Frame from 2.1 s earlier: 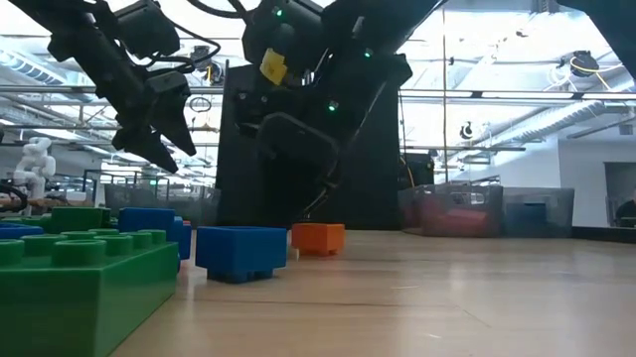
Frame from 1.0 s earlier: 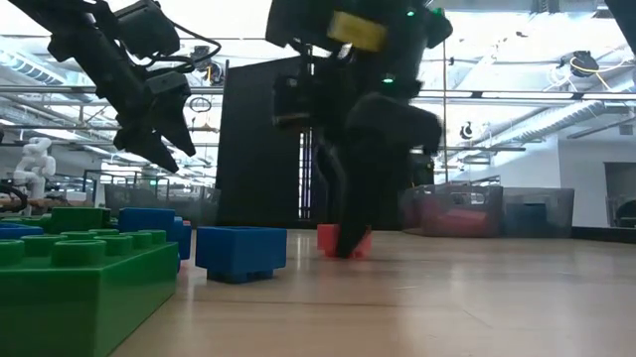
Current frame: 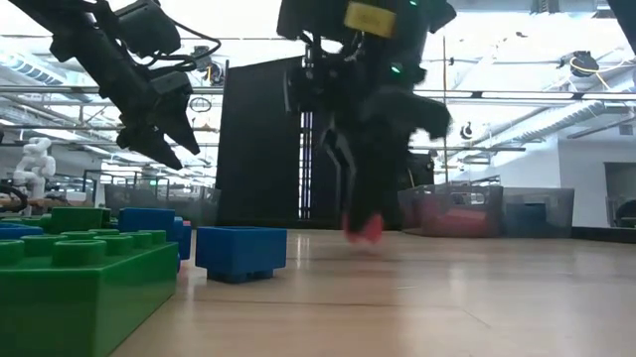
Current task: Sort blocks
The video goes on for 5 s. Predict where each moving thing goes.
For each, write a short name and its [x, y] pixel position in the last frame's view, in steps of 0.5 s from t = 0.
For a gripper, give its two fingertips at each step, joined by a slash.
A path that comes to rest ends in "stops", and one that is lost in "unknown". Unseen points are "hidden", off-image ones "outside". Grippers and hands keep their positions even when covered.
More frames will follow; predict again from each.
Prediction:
red block: [363, 227] [405, 142] [450, 182] [452, 211] stops
red block: [174, 248] [174, 248] [174, 248] [174, 248] [174, 248] [174, 248] [174, 248] [180, 246] [190, 243] [284, 189] [383, 132]
robot's right gripper: [354, 230]/[347, 227] [390, 135]/[390, 134] [436, 178]/[442, 175] [369, 99]/[373, 113] [251, 78]/[257, 94] [138, 120]/[159, 141] [135, 186]/[172, 202] [141, 224]/[187, 228] [154, 248]/[187, 245] [184, 208]/[198, 210] [376, 136]/[381, 134]

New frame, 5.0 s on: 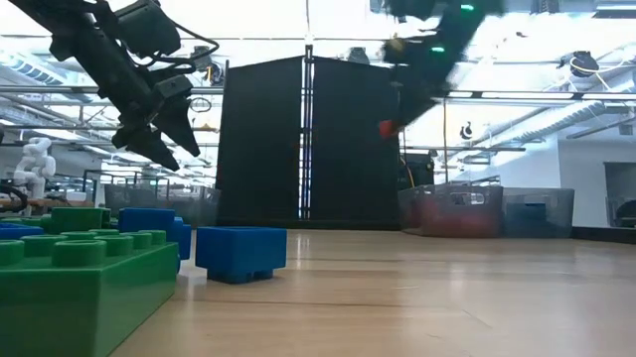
red block: [390, 128] [453, 160] [441, 208] stops
blue block: [241, 254] [241, 254] [241, 254] [241, 254] [241, 254] [241, 254] [276, 224] [318, 187] [384, 155] [474, 143] [502, 184]
robot's left gripper: [178, 169]/[198, 154] [179, 168]/[198, 154] [178, 170]/[195, 152] [171, 172]/[198, 156] [167, 174]/[191, 161] [160, 178]/[184, 165] stops
robot's right gripper: [386, 135]/[391, 133] [447, 166]/[456, 165] [406, 158]/[424, 165] [351, 105]/[340, 128] [287, 118]/[257, 143] [260, 201]/[224, 217] [259, 301]/[227, 289] [294, 275]/[281, 274] [378, 144]/[374, 146] [468, 152]/[477, 151] [494, 179]/[507, 178]

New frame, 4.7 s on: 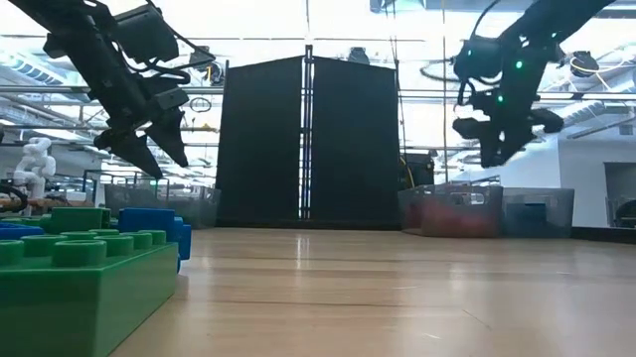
blue block: [494, 157] [508, 202] [512, 217] stops
blue block: [167, 243] [167, 243] [167, 243] [167, 243] [167, 243] [167, 243] [167, 243] [132, 240] [87, 236] [79, 240] [79, 240]
blue block: [149, 240] [149, 240] [149, 240] [149, 240] [149, 240] [147, 240] [143, 240] [136, 240] [129, 240] stops
green block: [79, 230] [79, 230] [79, 230] [79, 230] [79, 230] [79, 230] [79, 230] [53, 222] [20, 212] [16, 240] [16, 240]
robot's right gripper: [486, 166]/[497, 165] [485, 181]/[513, 179] [383, 77]/[389, 112] [331, 71]/[326, 112] [230, 96]/[218, 122] [215, 181]/[179, 189] [178, 204]/[152, 198] [172, 254]/[151, 241] [160, 246]/[155, 242] [159, 221]/[160, 221] [113, 73]/[131, 111]

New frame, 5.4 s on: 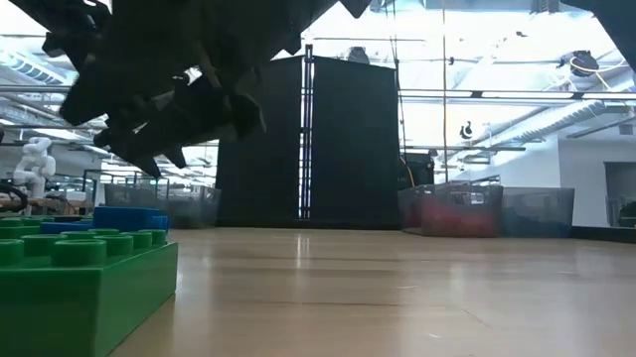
blue block: [79, 240] [79, 240] [95, 239] [130, 237] [229, 214] [354, 135] [477, 144] [505, 185] [517, 216] stops
robot's right gripper: [78, 115]/[128, 153] [49, 165]/[116, 194] [50, 223]/[119, 239] [112, 243]/[147, 245] [209, 219]/[225, 220] [343, 132]/[347, 133] [472, 149]/[482, 148] [490, 178]/[512, 172] [379, 89]/[390, 108] [296, 24]/[293, 64] [179, 70]/[185, 115]

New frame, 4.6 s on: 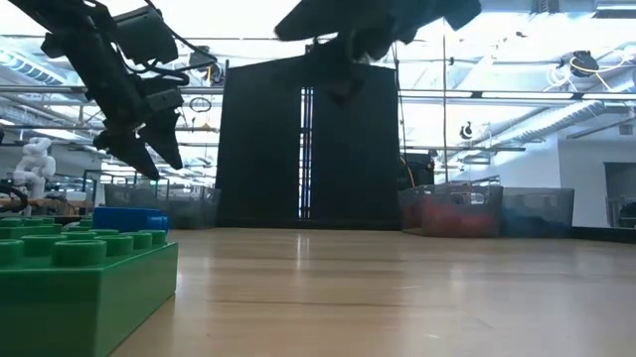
blue block: [129, 240] [129, 240] [129, 240] [129, 240] [130, 240] [136, 240] [148, 240] [161, 240] [166, 240] [166, 240] [187, 239]
robot's right gripper: [280, 36]/[276, 79] [158, 84]/[169, 130] [127, 117]/[153, 169] [109, 178]/[150, 212] [99, 204]/[142, 229] [118, 214]/[133, 223] [161, 201]/[166, 203] [169, 114]/[174, 125] [144, 116]/[167, 155] [123, 200]/[164, 217] [161, 259]/[190, 256]

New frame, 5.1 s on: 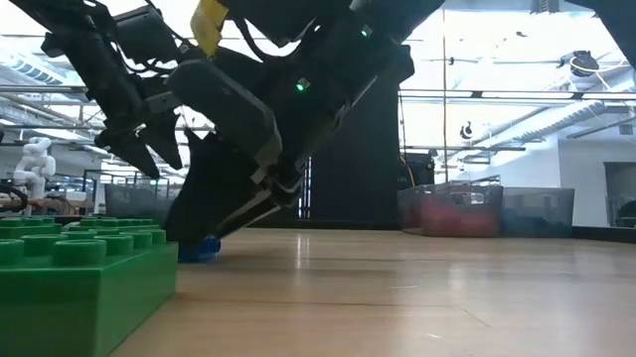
blue block: [193, 239] [255, 180] [410, 113] [499, 170] [511, 210] stops
large green block: [79, 293] [79, 293] [79, 293] [79, 293] [79, 293] [79, 293] [79, 293] [79, 293] [79, 293] [83, 293] [92, 293]
robot's left gripper: [158, 177]/[180, 168] [158, 177]/[180, 168] [158, 177]/[180, 169] [159, 178]/[180, 168] [172, 160]/[183, 141] [155, 114]/[141, 75] [114, 145]/[108, 124] [107, 147]/[100, 129] [109, 147]/[103, 130] [111, 147]/[103, 130] [115, 146]/[109, 131]
robot's right gripper: [171, 259]/[190, 257] [235, 196]/[246, 196] [398, 126]/[403, 124] [495, 179]/[504, 176] [431, 156]/[453, 159] outside/[323, 36] outside/[122, 33] outside outside outside outside

